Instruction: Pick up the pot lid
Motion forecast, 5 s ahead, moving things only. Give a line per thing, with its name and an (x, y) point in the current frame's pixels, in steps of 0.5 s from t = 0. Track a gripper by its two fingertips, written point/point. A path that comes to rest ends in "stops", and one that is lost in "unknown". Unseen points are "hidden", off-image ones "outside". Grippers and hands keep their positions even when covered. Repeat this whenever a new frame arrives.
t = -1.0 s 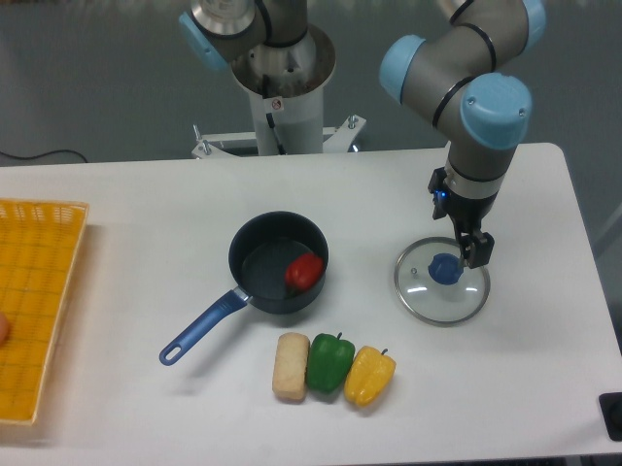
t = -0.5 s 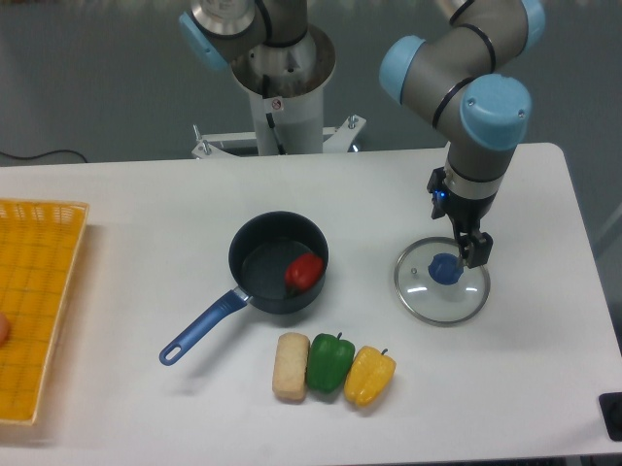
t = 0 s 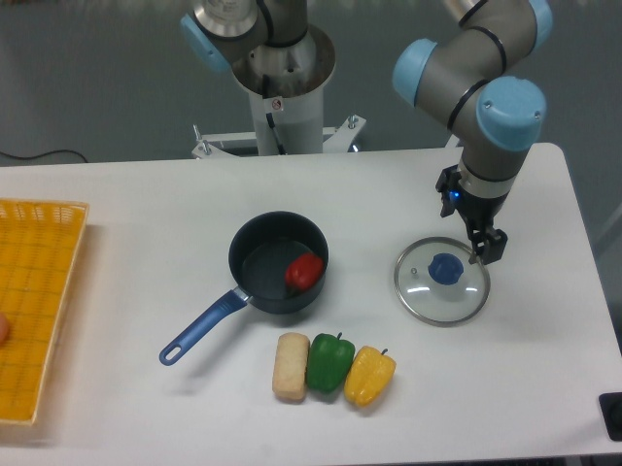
gripper: (471, 260)/(445, 216) (480, 259)/(450, 218) (472, 266)/(446, 225) (468, 284)/(454, 240) (463, 294)/(453, 249) (458, 293)/(450, 249) (450, 294)/(443, 250) (446, 293)/(440, 251) (444, 287)/(440, 260) (445, 282)/(442, 263) (449, 274)/(444, 254)

